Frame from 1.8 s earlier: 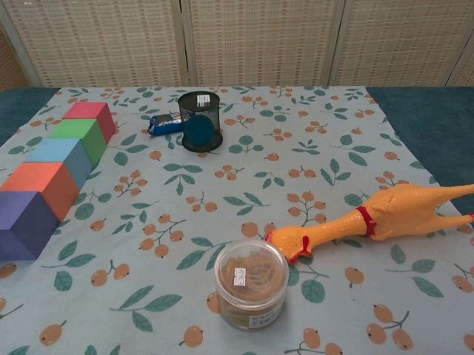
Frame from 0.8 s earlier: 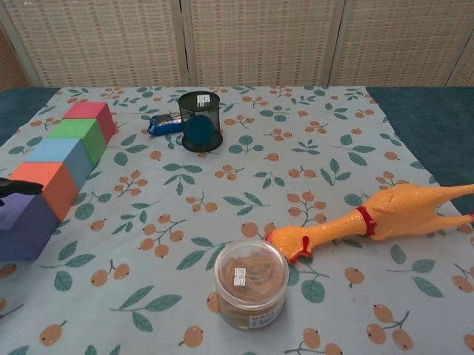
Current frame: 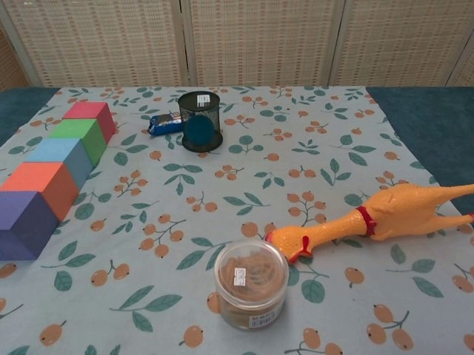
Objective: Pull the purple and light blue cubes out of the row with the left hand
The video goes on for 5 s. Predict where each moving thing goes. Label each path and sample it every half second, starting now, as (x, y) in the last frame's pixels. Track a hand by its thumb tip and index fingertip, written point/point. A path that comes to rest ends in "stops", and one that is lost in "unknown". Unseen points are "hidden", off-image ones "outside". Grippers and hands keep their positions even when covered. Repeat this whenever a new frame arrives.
purple cube: (21, 224) (31, 220) (62, 225) (62, 225) (61, 226) (68, 222) (126, 183) (206, 170) (215, 179) stops
orange cube: (39, 192) (39, 192) (39, 192) (39, 192) (39, 192) (39, 192) (39, 192) (39, 192) (39, 192) (34, 190) (18, 187)
left robot hand: outside (0, 277)/(16, 197) (14, 265)/(68, 177) (36, 253)/(86, 176) (56, 244)/(101, 175) (74, 238)/(116, 167) (132, 199)/(168, 127) (202, 179)/(234, 117) (115, 185)/(152, 122) (24, 205)/(49, 143) (0, 214)/(7, 155)

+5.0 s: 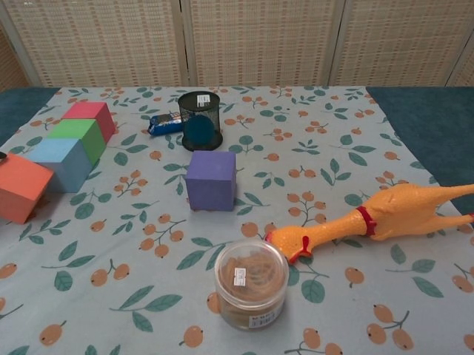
orange cube: (18, 187) (11, 194) (7, 197) (7, 197) (5, 197) (1, 196) (2, 247) (1, 260) stops
light blue cube: (58, 165) (58, 165) (58, 165) (58, 165) (58, 165) (58, 165) (58, 165) (58, 165) (58, 165) (76, 171) (87, 179)
left robot hand: (0, 214)/(7, 155) outside outside (0, 208)/(15, 141) (0, 212)/(23, 146) (0, 207)/(13, 142) outside outside (3, 175)/(27, 152) (28, 174)/(59, 126) (50, 182)/(89, 115)

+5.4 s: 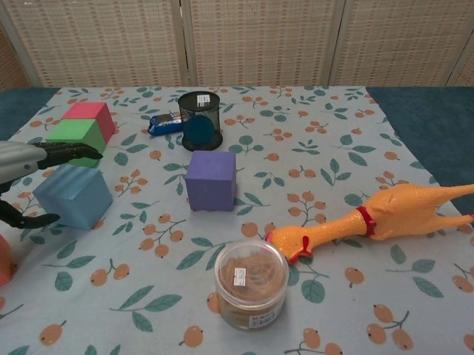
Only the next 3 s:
light blue cube: (73, 196) (71, 197) (82, 201) (125, 213) (168, 219) (181, 222) (177, 224)
left robot hand: (60, 217)/(103, 156) (66, 213)/(104, 152) (75, 219)/(117, 152) (98, 229)/(142, 148) (89, 192)/(125, 118) (65, 161)/(90, 104) (49, 154)/(63, 114)

